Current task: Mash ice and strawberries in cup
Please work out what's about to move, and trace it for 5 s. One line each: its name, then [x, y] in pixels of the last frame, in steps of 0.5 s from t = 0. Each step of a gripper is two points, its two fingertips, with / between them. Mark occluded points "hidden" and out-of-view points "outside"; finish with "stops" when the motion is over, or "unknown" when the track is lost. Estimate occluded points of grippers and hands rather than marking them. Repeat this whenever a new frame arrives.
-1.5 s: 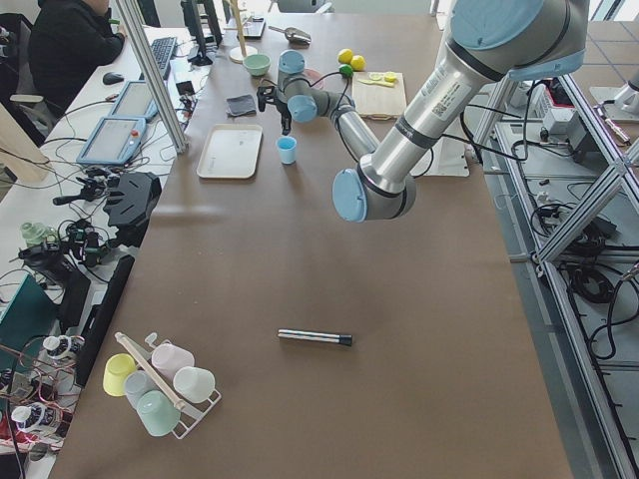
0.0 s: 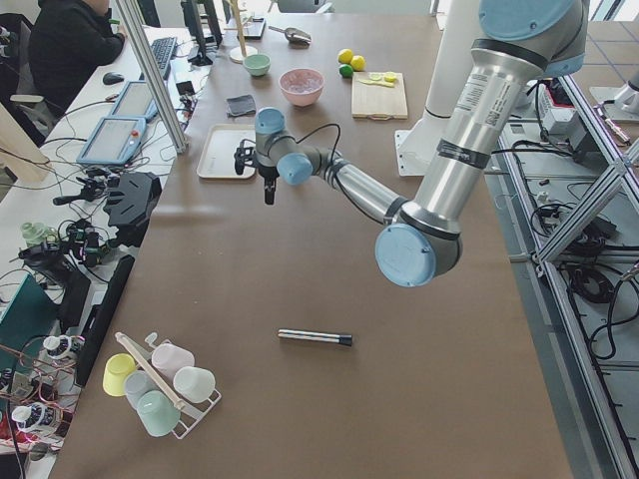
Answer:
steel muddler with black tip: [315, 337] [315, 337] [315, 337] [315, 337] [315, 337] [315, 337] [305, 323] [294, 307] [281, 274] [265, 217] [248, 159]
robot's left gripper: [271, 203]/[272, 181] [274, 295]/[280, 268] [289, 344]/[295, 315] [294, 348]/[299, 318] [299, 346]/[304, 318] [302, 344]/[306, 319] [305, 344]/[308, 328] [299, 334]/[301, 325] [257, 273]/[260, 265] [221, 204]/[224, 197] [231, 155]/[233, 149]

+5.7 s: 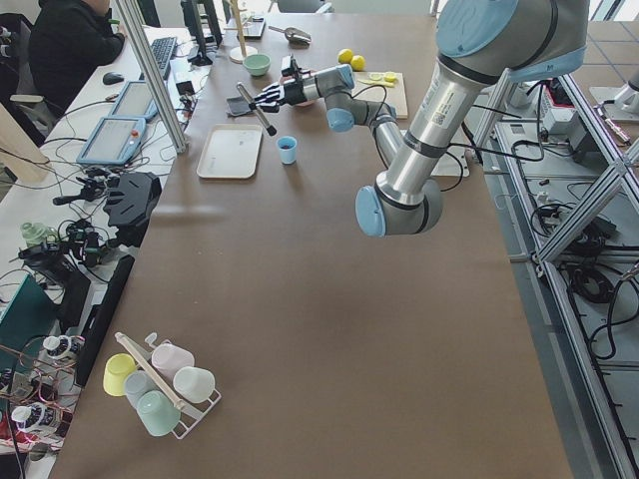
steel muddler with black tip: [256, 109] [266, 116] [276, 122] [276, 126] [278, 131] [276, 127] [274, 122] [275, 124] [274, 126] [267, 115] [264, 123]
robot's left gripper: [249, 108]/[250, 104] [268, 110]/[268, 106] [270, 119]/[270, 114] [270, 121]/[270, 116] [272, 128]/[272, 123] [272, 121]/[272, 116] [267, 112]/[267, 108] [268, 123]/[269, 119] [272, 127]/[272, 122] [264, 111]/[265, 106] [251, 116]/[252, 110]

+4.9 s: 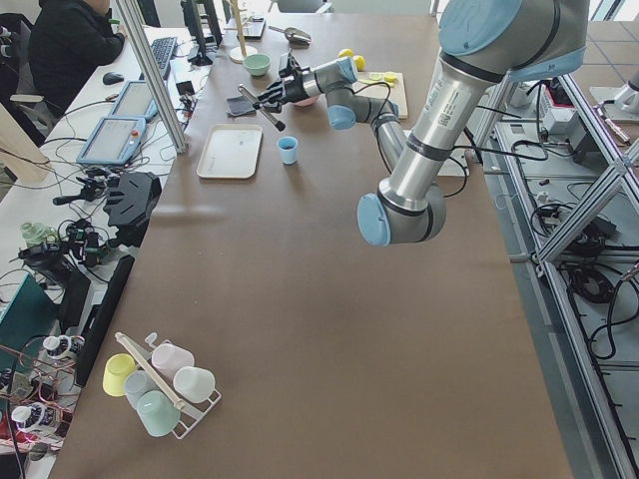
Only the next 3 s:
steel muddler with black tip: [262, 108] [270, 170] [278, 232] [285, 271] [291, 287] stops
robot's left gripper: [254, 108]/[255, 102] [246, 158]/[247, 151] [265, 243]/[267, 236] [277, 283]/[279, 275] [279, 293]/[284, 276] [259, 294]/[263, 266] [232, 318]/[240, 284]

